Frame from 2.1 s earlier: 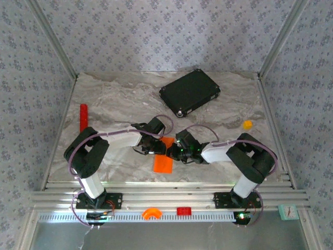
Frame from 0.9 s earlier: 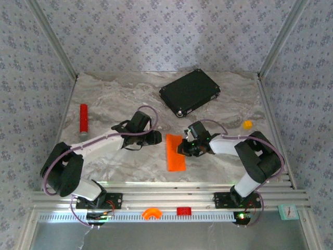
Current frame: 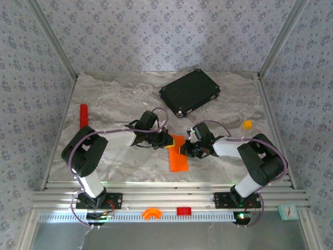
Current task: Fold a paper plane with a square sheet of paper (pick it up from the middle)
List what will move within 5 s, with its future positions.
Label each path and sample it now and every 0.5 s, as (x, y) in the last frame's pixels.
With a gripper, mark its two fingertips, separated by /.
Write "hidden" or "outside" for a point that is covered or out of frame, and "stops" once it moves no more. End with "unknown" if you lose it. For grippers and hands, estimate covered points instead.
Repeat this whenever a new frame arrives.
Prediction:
robot's left gripper: (174, 144)/(175, 144) (174, 148)/(174, 148) (168, 149)/(168, 149) (168, 144)/(168, 144) (167, 138)/(167, 138) (169, 141)/(170, 141) (163, 133)/(164, 133) (172, 140)/(172, 140) (168, 155)/(168, 155) (169, 152)/(169, 152) (169, 159)/(169, 159)

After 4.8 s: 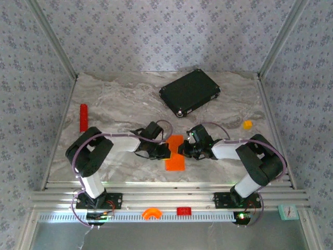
robot's left gripper: (170, 158)/(170, 158) (165, 160)/(165, 160) (172, 159)/(173, 159) (165, 165)/(165, 165) (170, 161)/(170, 161) (166, 169)/(166, 169) (169, 158)/(169, 158) (167, 165)/(168, 165) (160, 171)/(160, 171) (168, 168)/(169, 168) (166, 162)/(167, 162)
robot's right gripper: (179, 152)/(179, 153) (178, 153)/(179, 153) (178, 153)/(179, 153) (178, 153)/(178, 153) (178, 153)/(178, 153) (178, 153)/(178, 153) (178, 153)/(178, 153) (178, 154)/(178, 154) (177, 153)/(178, 153) (178, 153)/(178, 153) (191, 147)/(195, 149)

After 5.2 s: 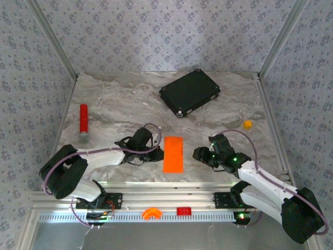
robot's left gripper: (163, 157)/(164, 156) (160, 154)/(161, 153) (158, 147)/(159, 147) (168, 138)/(169, 138) (167, 137)/(168, 136) (169, 139)/(170, 139) stops
robot's right gripper: (194, 154)/(200, 158) (190, 166)/(198, 169) (190, 166)/(198, 169) (185, 161)/(192, 165) (179, 163)/(186, 167) (178, 164)/(186, 168) (177, 165)/(185, 170) (177, 165)/(184, 169) (175, 163)/(181, 166) (176, 152)/(179, 154) (178, 150)/(178, 150)

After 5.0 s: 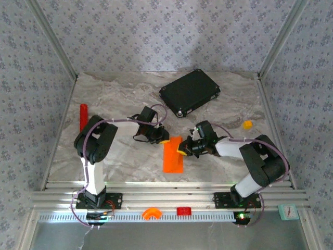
orange paper sheet: (173, 155) (173, 150) (173, 148) (172, 148) (171, 147) (171, 147) (172, 147) (173, 147) (173, 147) (175, 147) (176, 146)
robot's left gripper: (168, 141)/(170, 140) (161, 132)/(167, 131) (166, 149)/(173, 154) (172, 158)/(178, 168) (169, 150)/(176, 162) (171, 154)/(173, 157) (171, 147)/(171, 147) (172, 148)/(173, 148) (172, 151)/(172, 151) (173, 150)/(173, 150) (176, 151)/(176, 151)
robot's right gripper: (178, 150)/(178, 150) (177, 143)/(177, 143) (177, 143)/(177, 143) (177, 144)/(177, 144) (176, 144)/(176, 144) (176, 143)/(176, 144) (185, 138)/(191, 143) (189, 146)/(192, 148) (176, 157)/(177, 158) (183, 159)/(183, 159) (183, 155)/(184, 155)

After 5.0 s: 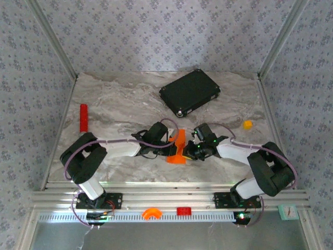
robot's right gripper: (183, 155)/(184, 155) (181, 156)/(181, 156) (182, 156)/(182, 156) (181, 156)/(182, 156) (183, 153)/(185, 154) (182, 139)/(189, 145) (181, 143)/(184, 145) (182, 143)/(184, 145) (182, 142)/(185, 145) (185, 149)/(189, 151) (182, 155)/(183, 156)

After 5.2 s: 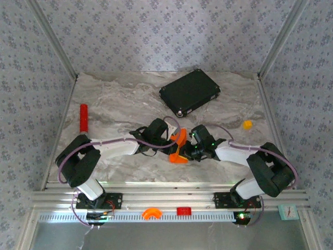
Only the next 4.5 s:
robot's right gripper: (179, 154)/(180, 155) (179, 154)/(179, 154) (179, 153)/(179, 153) (178, 152)/(179, 152) (178, 152)/(179, 152) (179, 152)/(179, 153) (181, 158)/(182, 158) (183, 158)/(183, 158) (186, 149)/(188, 152) (182, 142)/(187, 147)

